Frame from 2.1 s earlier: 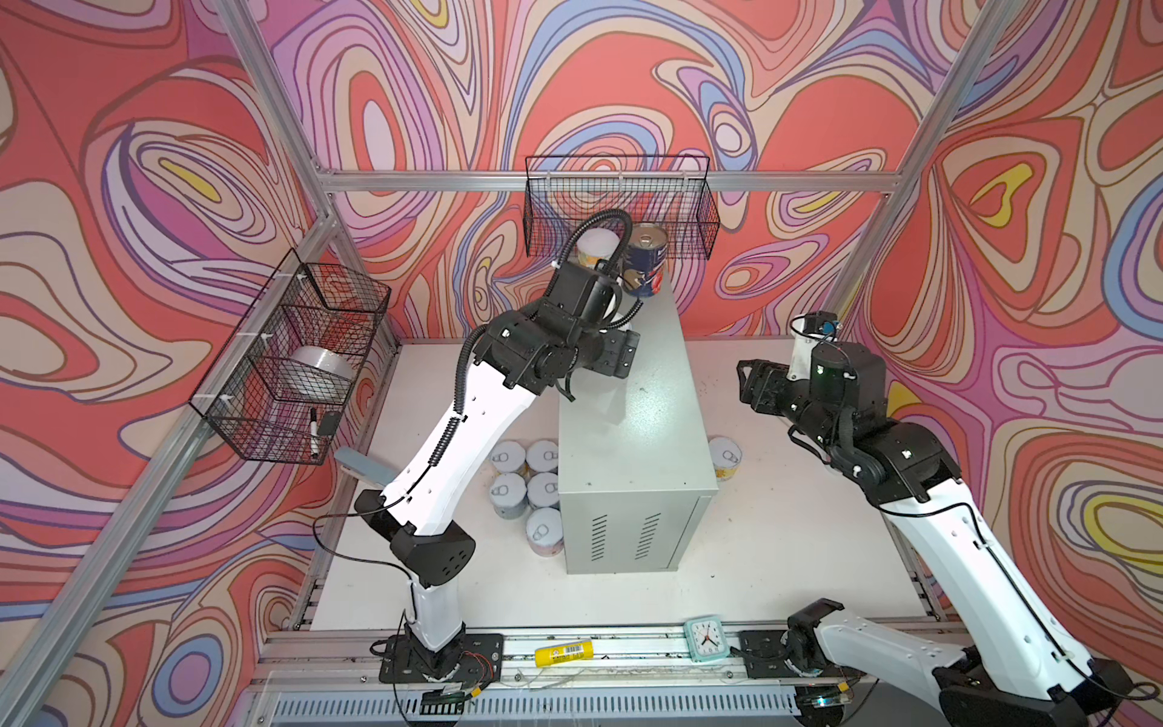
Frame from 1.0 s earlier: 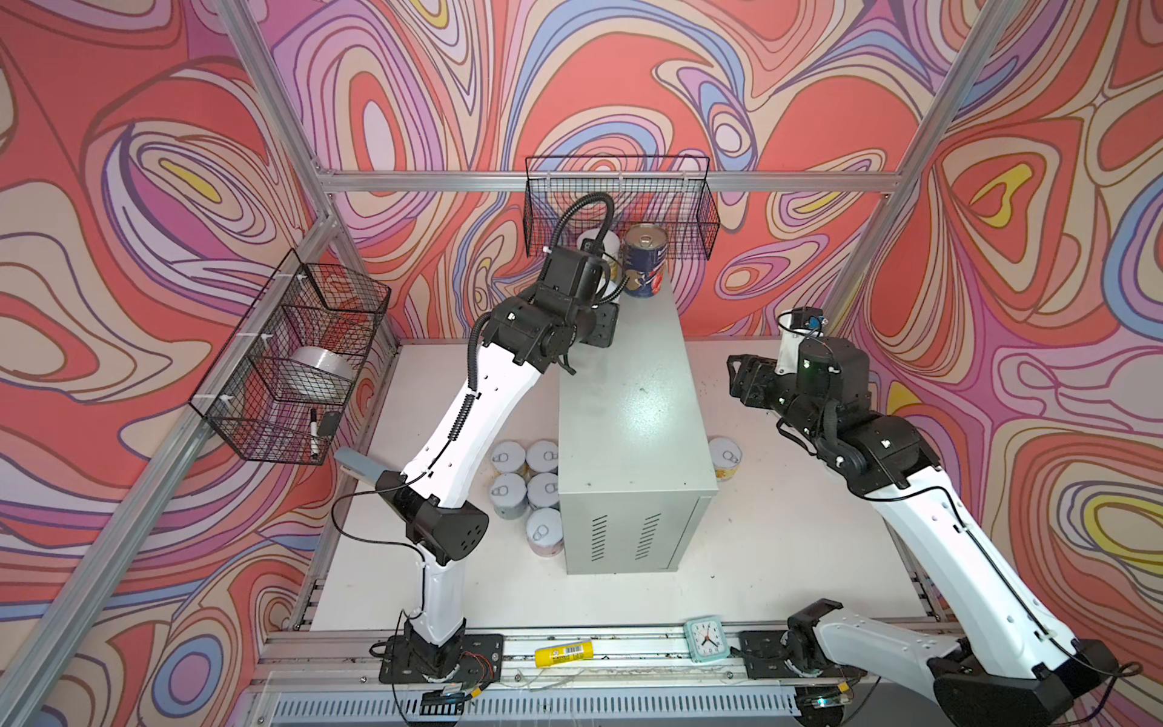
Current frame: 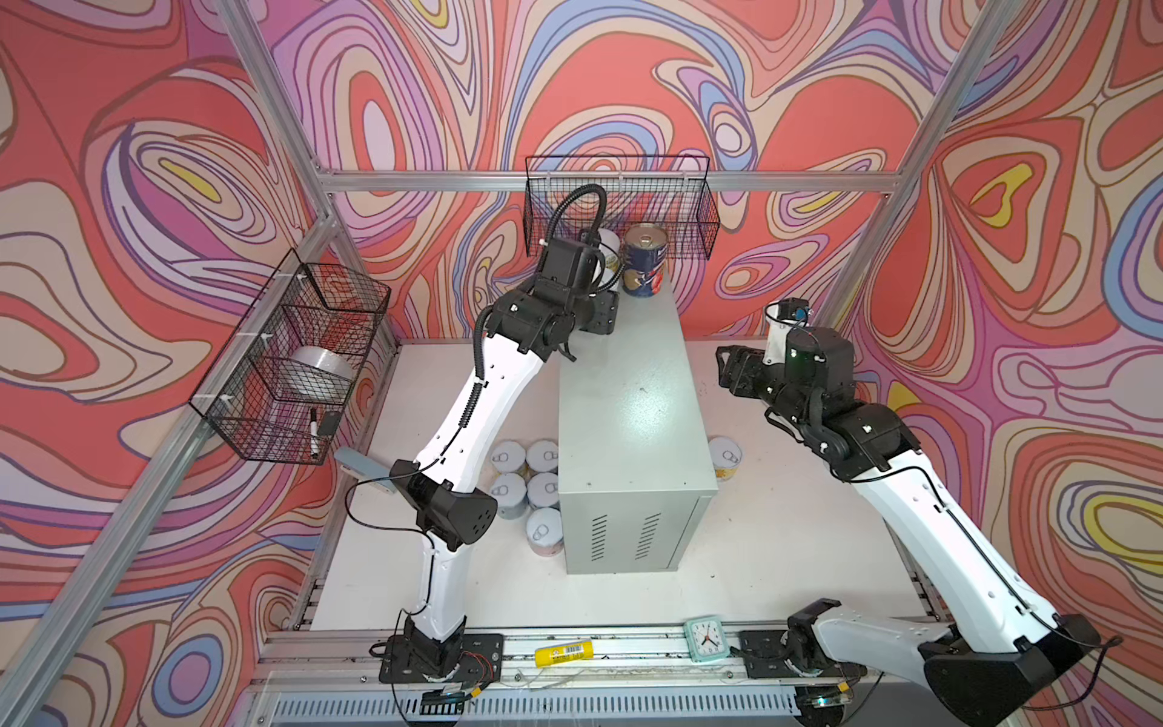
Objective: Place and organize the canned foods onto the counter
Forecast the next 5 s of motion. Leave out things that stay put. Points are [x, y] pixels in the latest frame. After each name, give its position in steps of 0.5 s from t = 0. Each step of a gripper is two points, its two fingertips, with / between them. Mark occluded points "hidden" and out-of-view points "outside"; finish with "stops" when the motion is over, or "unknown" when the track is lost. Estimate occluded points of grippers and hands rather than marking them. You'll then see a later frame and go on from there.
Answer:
robot's left gripper: [577, 297]/[612, 305] [557, 296]/[609, 308] [481, 367]/[541, 377] [493, 499]/[543, 508] [513, 536]/[558, 545] [524, 531]/[567, 537] [519, 532]/[561, 536] [507, 529]/[550, 530] [499, 532]/[544, 532] stops
robot's right gripper: [719, 350]/[754, 356] [715, 351]/[751, 357] [734, 365]/[770, 372] [710, 407]/[745, 414] [703, 413]/[738, 419] [702, 411]/[736, 417] [696, 411]/[727, 418] [684, 419]/[713, 424] stops

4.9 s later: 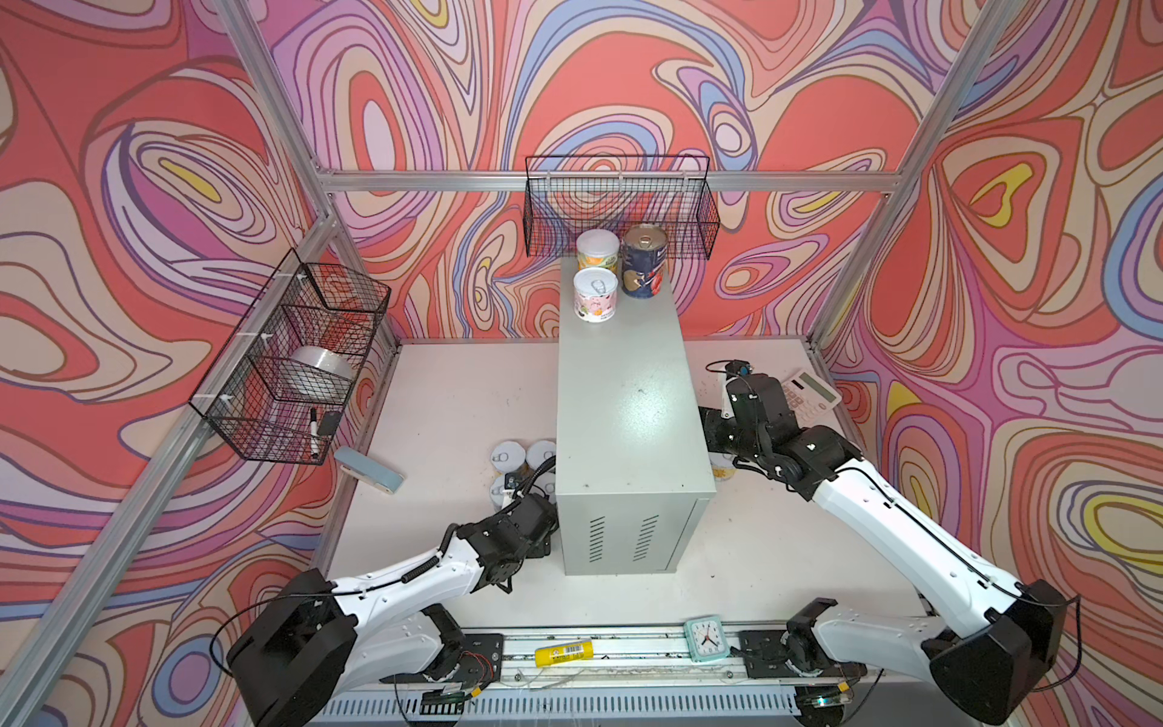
robot's left gripper: [505, 529]/[541, 527] [499, 532]/[533, 531] [492, 499]/[531, 497] [469, 443]/[515, 445] [513, 387]/[558, 399] [564, 355]/[607, 372] [604, 355]/[643, 374] [614, 348]/[653, 367] [609, 318]/[664, 343] [504, 302]/[570, 318] [489, 363]/[542, 365]
robot's right gripper: [682, 421]/[714, 425] [682, 422]/[714, 426] [689, 418]/[721, 423] [710, 401]/[743, 407] [730, 382]/[766, 388] [741, 372]/[777, 379] [739, 362]/[775, 366] [727, 366]/[764, 368] [713, 370]/[747, 368] [651, 381]/[686, 366] [627, 373]/[661, 359]

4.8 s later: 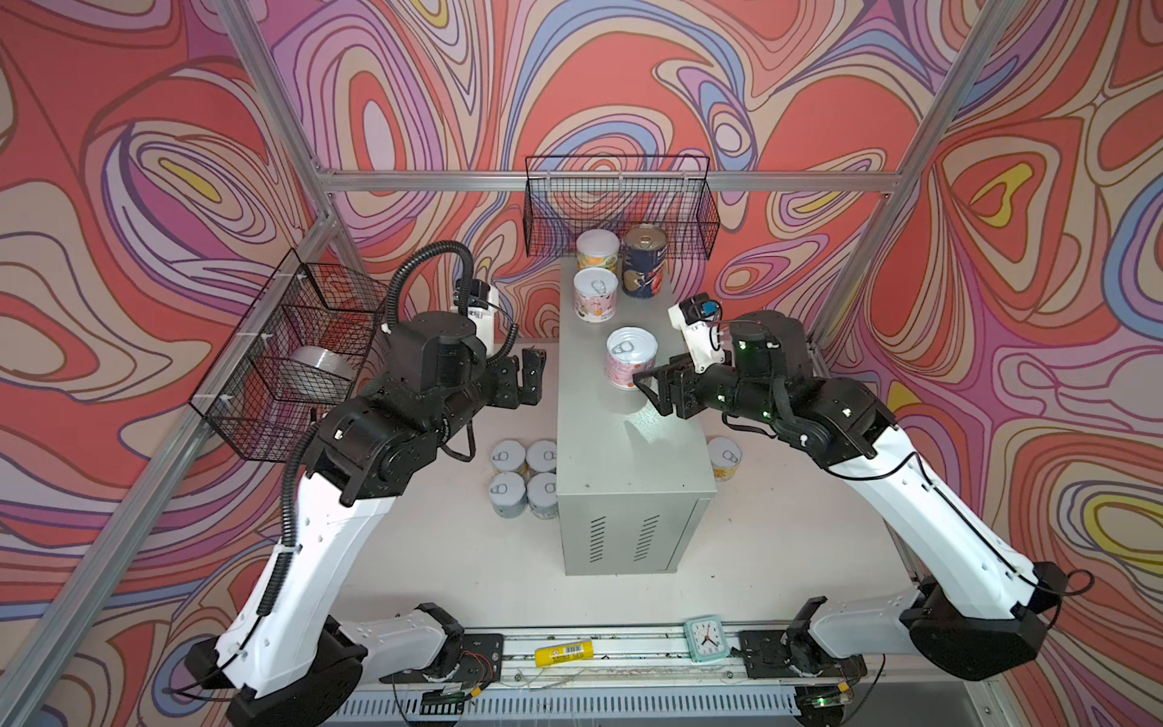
pink label can: [631, 358] [629, 349] [636, 329] [636, 316] [639, 310] [645, 300] stops
robot's left gripper: [484, 347]/[543, 354] [498, 361]/[547, 362] [505, 364]/[551, 364] [505, 363]/[550, 363] [507, 364]/[551, 364] [506, 363]/[550, 363] [507, 362]/[550, 362] [509, 363]/[551, 363] [483, 420]/[527, 418] [473, 479]/[518, 473] [481, 508]/[522, 499]
robot's right gripper: [635, 378]/[668, 364] [619, 367]/[651, 355] [635, 342]/[666, 335] [634, 332]/[668, 326] [621, 331]/[655, 324] [632, 312]/[663, 309] [633, 305]/[663, 303] [638, 303]/[667, 303] [708, 323]/[742, 327] [713, 412]/[744, 421] [708, 409]/[738, 418]

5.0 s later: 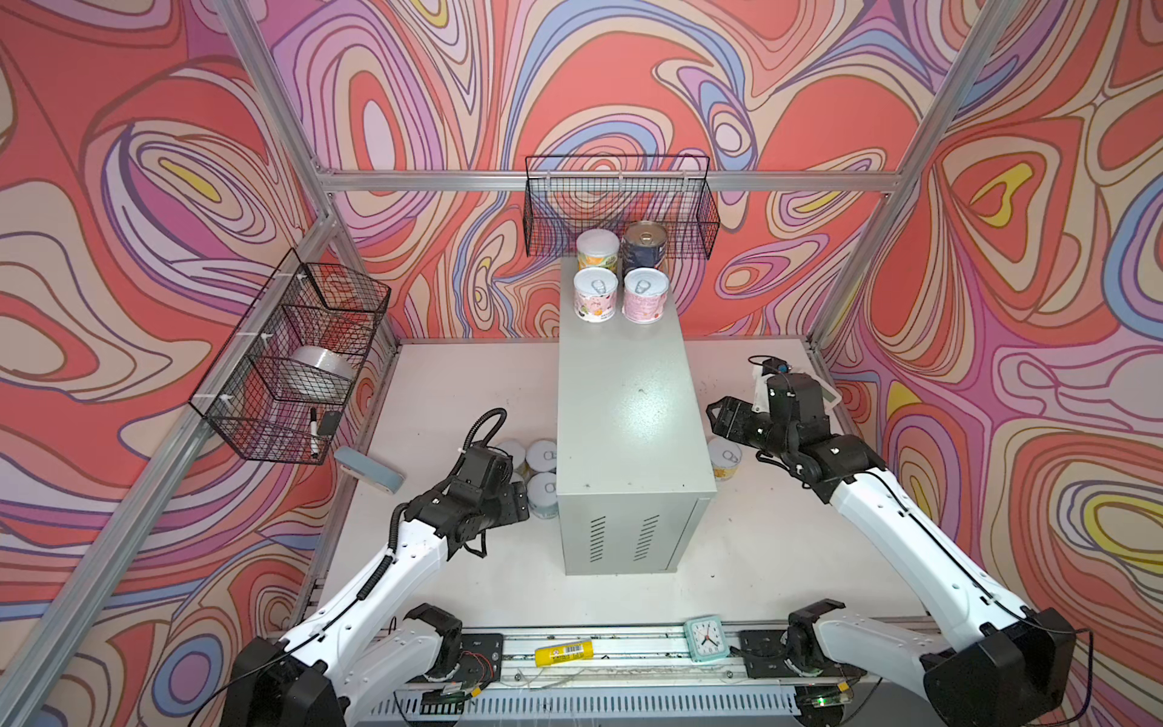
light blue label can: hidden hidden hidden hidden hidden hidden [499, 392] [551, 358] hidden hidden [587, 351]
robot's left gripper: [481, 508]/[522, 499] [486, 510]/[526, 502] [488, 504]/[525, 496] [491, 502]/[519, 495] [489, 511]/[523, 505] [457, 459]/[499, 457] [472, 396]/[515, 401] [547, 358]/[586, 371] [567, 349]/[603, 363] [566, 342]/[617, 362] [534, 360]/[582, 378]
robot's right gripper: [708, 409]/[738, 418] [703, 411]/[732, 420] [704, 410]/[734, 420] [703, 413]/[733, 422] [706, 411]/[735, 420] [722, 413]/[754, 424] [745, 403]/[780, 413] [754, 387]/[792, 395] [760, 374]/[797, 382] [756, 369]/[792, 377] [762, 360]/[798, 368]

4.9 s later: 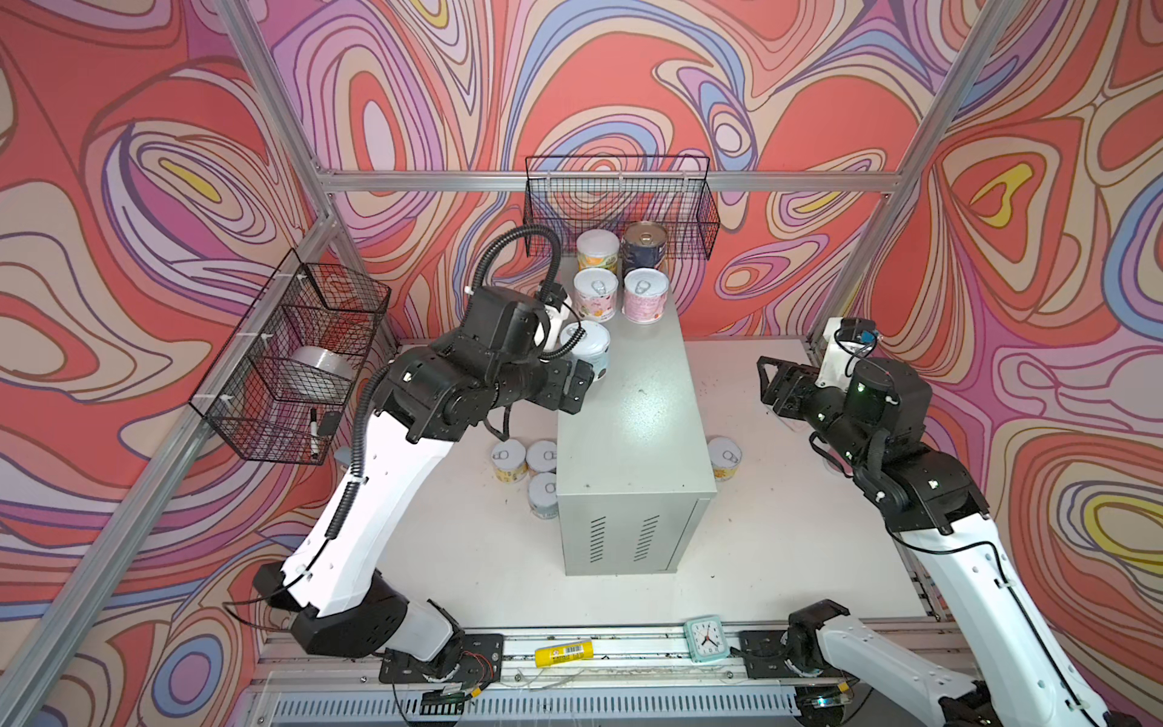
light blue label can: [587, 351] [588, 351] [590, 342] [592, 331] stops
robot's left gripper: [537, 356]/[591, 377] [553, 358]/[581, 369] [563, 346]/[590, 355] [570, 336]/[596, 345] [577, 336]/[603, 345] [541, 337]/[579, 348] [477, 440]/[530, 446] [498, 494]/[546, 497] [515, 502]/[559, 503] [511, 500]/[554, 499] [513, 494]/[553, 493]
robot's right gripper: [760, 360]/[796, 368] [765, 359]/[800, 368] [756, 356]/[790, 365] [753, 352]/[787, 361] [751, 354]/[784, 362] [749, 356]/[784, 364] [729, 403]/[764, 411] [718, 421]/[752, 431] stops

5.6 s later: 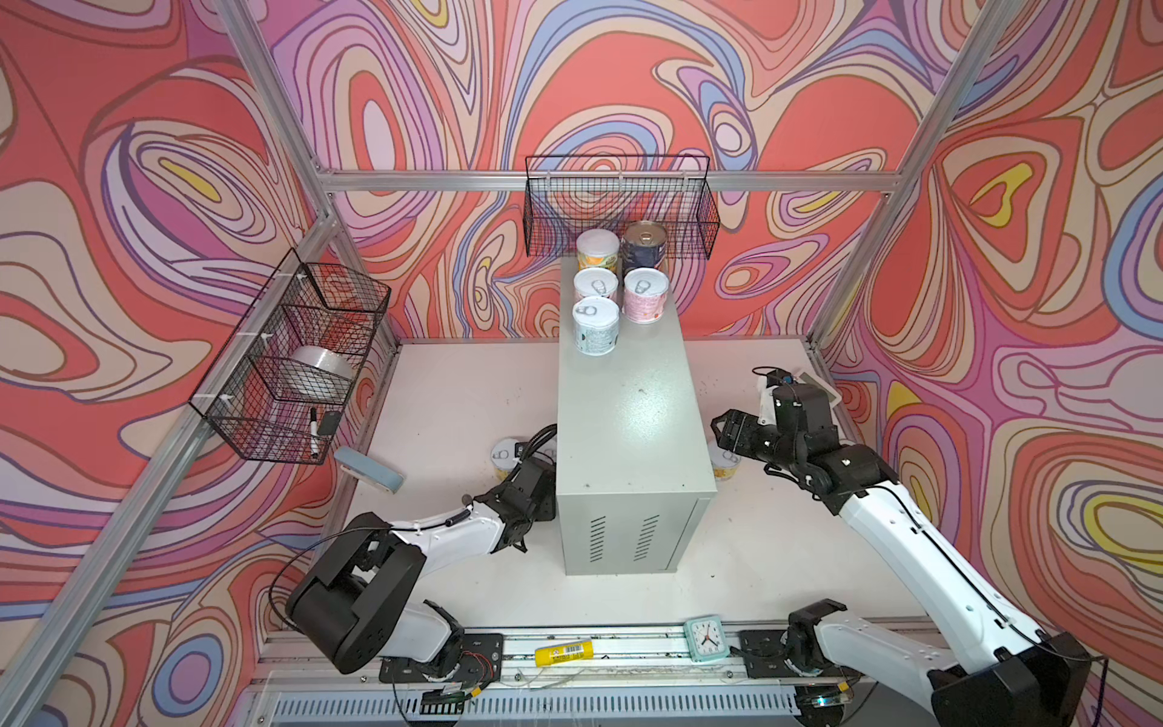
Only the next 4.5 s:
light blue label can: hidden hidden hidden [494, 398] hidden hidden hidden [651, 365] stops
robot's left gripper: [519, 495]/[547, 493] [509, 488]/[542, 488] [479, 439]/[520, 441] [476, 398]/[520, 408] [580, 369]/[620, 390] [624, 367]/[661, 389] [633, 358]/[671, 380] [628, 330]/[682, 359] [536, 309]/[604, 334] [498, 364]/[558, 378]
robot's right gripper: [713, 423]/[745, 432] [708, 424]/[740, 433] [709, 414]/[741, 423] [717, 409]/[750, 417] [730, 402]/[763, 410] [736, 400]/[770, 408] [732, 397]/[766, 405] [734, 378]/[765, 382] [720, 374]/[747, 369] [664, 392]/[696, 378]

